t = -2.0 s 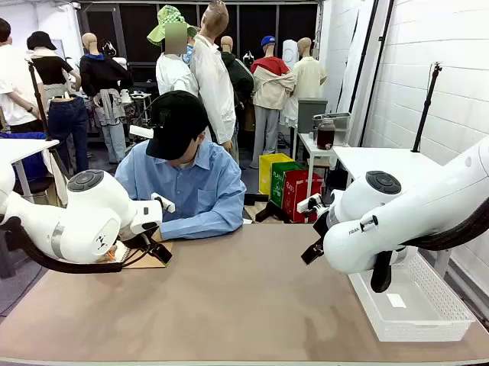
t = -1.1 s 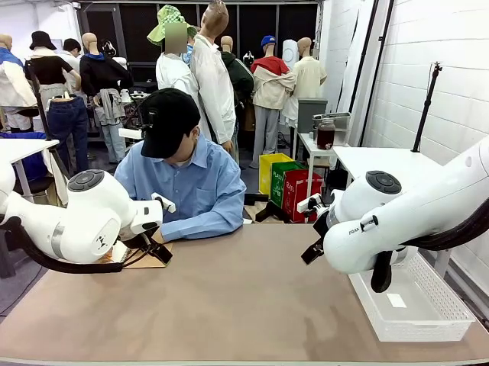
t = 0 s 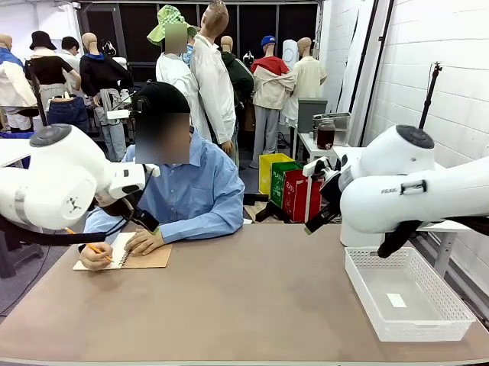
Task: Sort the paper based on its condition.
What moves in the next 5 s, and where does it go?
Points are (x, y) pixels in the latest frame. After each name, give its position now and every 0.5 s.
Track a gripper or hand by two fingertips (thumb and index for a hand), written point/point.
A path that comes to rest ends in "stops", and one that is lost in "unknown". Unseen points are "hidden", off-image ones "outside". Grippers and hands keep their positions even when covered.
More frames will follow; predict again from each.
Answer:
hand on the right: (136, 231)/(125, 249) (136, 231)/(125, 249) (134, 233)/(122, 253) (132, 235)/(119, 256) stops
robot's left gripper: (156, 232)/(133, 220) (148, 217)/(123, 206) (143, 210)/(118, 198) stops
robot's right gripper: (329, 216)/(308, 230) (333, 201)/(313, 215) (330, 189)/(310, 205) stops

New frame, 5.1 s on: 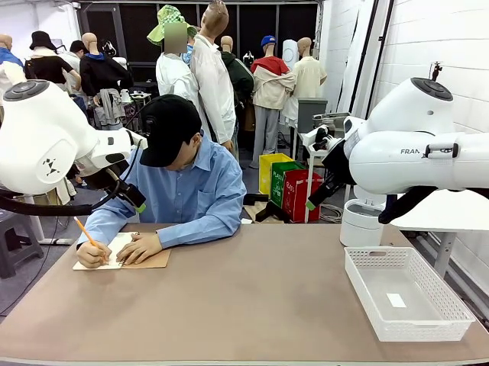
orange pencil: (91, 240) (86, 241) (86, 242) (87, 241) (86, 241) (85, 241) (83, 241) stops
hand on the left: (107, 254)/(103, 259) (103, 255)/(99, 259) (103, 255)/(100, 259) (104, 255)/(100, 259) (103, 255)/(100, 259) (102, 255)/(98, 259) (99, 254)/(97, 259) (96, 253)/(95, 259) stops

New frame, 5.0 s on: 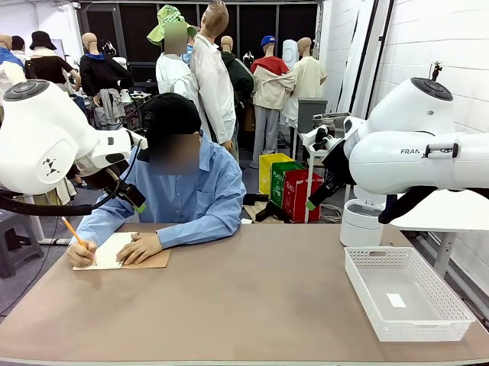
hand on the left: (94, 254)/(92, 260) (94, 253)/(92, 259) (93, 253)/(90, 259) (92, 253)/(90, 259) (90, 253)/(88, 259) (87, 254)/(84, 259) (86, 254)/(83, 259) (86, 254)/(82, 259) (85, 254)/(81, 260) (82, 254)/(79, 260) (81, 254)/(77, 260)

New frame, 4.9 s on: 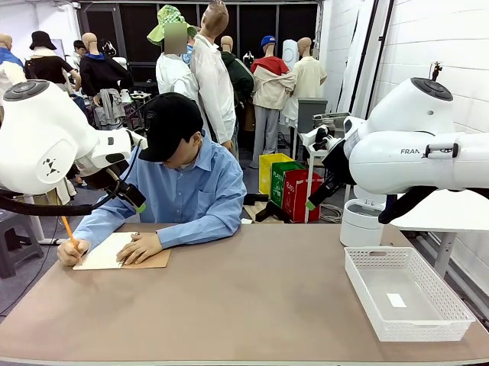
orange pencil: (73, 239) (70, 239) (70, 239) (69, 239) (68, 239) (112, 234) (170, 239) (184, 253) (186, 256) stops
cream sheet of paper: (106, 251) (106, 251) (106, 251) (106, 251) (106, 251) (106, 251) (106, 251) (106, 250) (107, 250) (113, 248) (118, 243)
hand on the left: (81, 254)/(77, 260) (79, 254)/(76, 260) (78, 254)/(75, 260) (78, 254)/(74, 260) (77, 254)/(73, 260) (102, 234)/(95, 239) (114, 247)/(102, 252) (116, 257)/(107, 262) (116, 260)/(107, 264) (118, 256)/(112, 260) (123, 254)/(118, 260)
hand on the right: (131, 236)/(117, 259) (131, 236)/(117, 259) (131, 236)/(117, 259) (131, 236)/(117, 259) (131, 236)/(117, 259) (132, 226)/(129, 242) (164, 236)/(170, 242) (179, 248)/(186, 250) (178, 247)/(189, 247) (144, 252)/(139, 263) (135, 254)/(127, 267)

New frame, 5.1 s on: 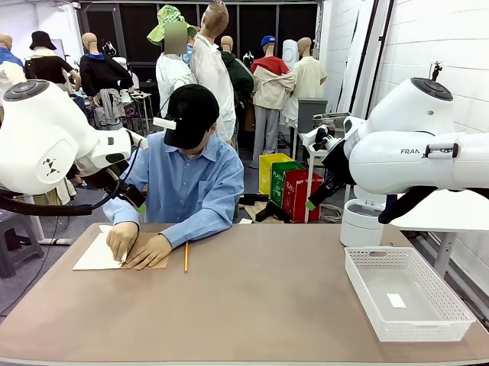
cream sheet of paper: (118, 242) (131, 229) (145, 212) (152, 200) (135, 209) (144, 212) (149, 210) (159, 213) (169, 210) (157, 200) hidden
hand on the left: (124, 254)/(118, 260) (152, 230)/(146, 237) (163, 202)/(158, 209) (161, 183)/(158, 190) (134, 202)/(133, 206) (149, 206)/(140, 212) (141, 209)/(134, 213) (148, 204)/(148, 213) (150, 195)/(152, 212) (156, 191)/(160, 200) (153, 192)/(156, 205)
hand on the right: (135, 254)/(127, 267) (135, 253)/(126, 267) (135, 253)/(126, 267) (138, 243)/(130, 256) (149, 205)/(144, 214) (157, 209)/(145, 219) (150, 207)/(144, 213) (147, 203)/(144, 211) (166, 201)/(164, 206) (156, 197)/(147, 202) (167, 195)/(154, 201)

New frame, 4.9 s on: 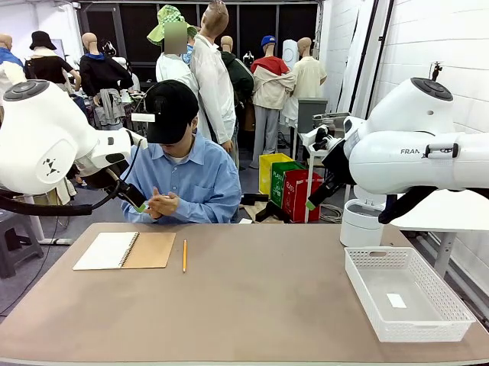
orange pencil: (185, 256) (185, 256) (185, 256) (185, 256) (185, 256) (185, 256) (179, 248) (139, 213) (103, 215) (101, 227) (99, 239)
hand on the left: (155, 188)/(160, 203) (142, 206)/(139, 215) (146, 208)/(142, 219) (146, 207)/(143, 219) (143, 208)/(140, 218) (145, 210)/(144, 219) (149, 209)/(145, 217) (139, 218)/(131, 220) (109, 224)/(106, 222) (113, 238)/(110, 239) (118, 252)/(114, 256)
hand on the right: (167, 194)/(151, 200) (165, 202)/(168, 208) (193, 224)/(209, 233) (199, 232)/(217, 241) (186, 230)/(200, 238) (180, 238)/(195, 245) (176, 240)/(182, 242) (146, 215)/(149, 220) (130, 232)/(126, 246) (131, 232)/(123, 250) (131, 233)/(119, 255)
robot's right gripper: (329, 190)/(309, 206) (329, 190)/(309, 206) (329, 190)/(309, 206) (329, 190)/(309, 206) (329, 190)/(309, 206) (329, 190)/(309, 206) (317, 199)/(298, 215) (293, 221)/(275, 239) (286, 228)/(268, 246) (285, 228)/(267, 246) (267, 242)/(250, 262)

